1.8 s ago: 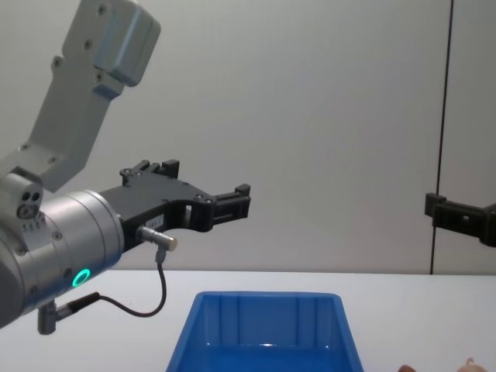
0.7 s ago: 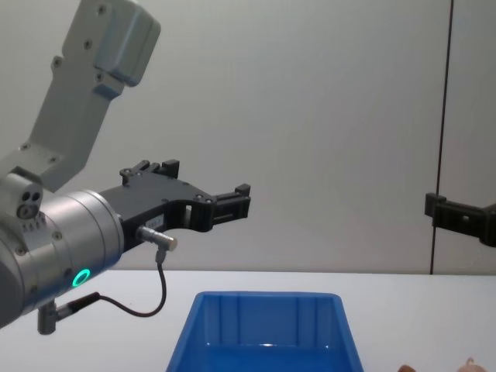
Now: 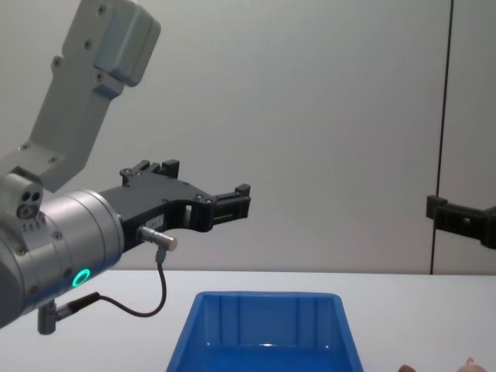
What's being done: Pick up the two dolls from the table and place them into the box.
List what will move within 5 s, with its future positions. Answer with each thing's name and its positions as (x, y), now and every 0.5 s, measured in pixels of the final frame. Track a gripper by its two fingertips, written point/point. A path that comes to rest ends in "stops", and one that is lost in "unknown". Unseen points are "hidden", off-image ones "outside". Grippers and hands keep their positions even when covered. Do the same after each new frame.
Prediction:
pink toy pig: (471, 367) (471, 367) (471, 367) (471, 367) (471, 367) (472, 365) (474, 353) (475, 341) (444, 295) (378, 271) (290, 315)
right gripper: (434, 206)/(494, 188) (453, 247)/(494, 226) (472, 303)/(494, 277) outside outside outside outside (471, 370)/(494, 364) (438, 325)/(472, 318) (374, 295)/(408, 284) (298, 301)/(339, 283)

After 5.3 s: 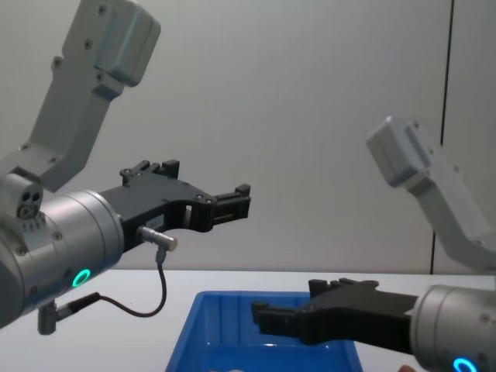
brown toy animal: (407, 369) (407, 369) (407, 369) hidden hidden (407, 369) (407, 369) (408, 359) (393, 313) (343, 289) (308, 362)
right gripper: (258, 312)/(316, 288) (299, 310)/(361, 285) (340, 308)/(407, 282) (377, 332)/(445, 303) (398, 362)/(465, 339) (398, 370)/(459, 368) (399, 370)/(437, 370) (399, 363)/(431, 360) (377, 317)/(411, 299) (331, 279)/(368, 259) (304, 302)/(357, 277)

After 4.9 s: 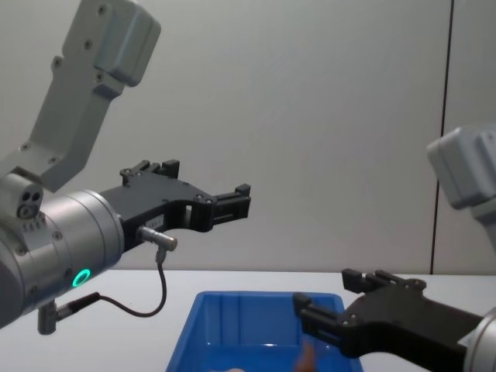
pink toy pig: (233, 370) (225, 370) stops
brown toy animal: (306, 361) (318, 367) (322, 370) stops
left gripper: (173, 167)/(244, 191) (173, 167)/(244, 191) (171, 168)/(242, 192) (167, 168)/(239, 192) (156, 175)/(229, 199) (114, 207)/(191, 226) (84, 254)/(163, 269) (62, 302)/(142, 312) (55, 341)/(135, 345) (48, 370)/(128, 370) outside
right gripper: (300, 303)/(350, 279) (322, 296)/(386, 270) (362, 290)/(424, 264) (414, 283)/(464, 260) (457, 277)/(494, 257) (462, 277)/(494, 257) stops

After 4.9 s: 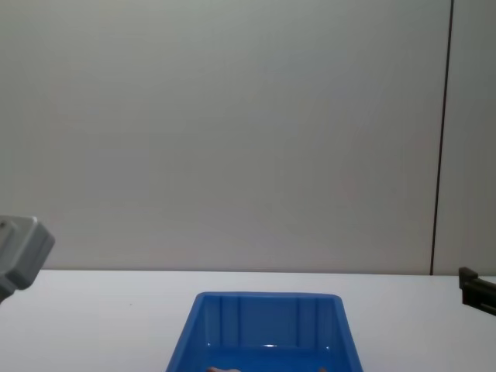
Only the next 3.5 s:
round blue toy: hidden hidden hidden hidden (171, 269) (219, 250) hidden hidden
left gripper: outside outside outside outside (151, 257)/(174, 262) (206, 230)/(237, 240) (242, 215)/(296, 232) (250, 210)/(316, 231)

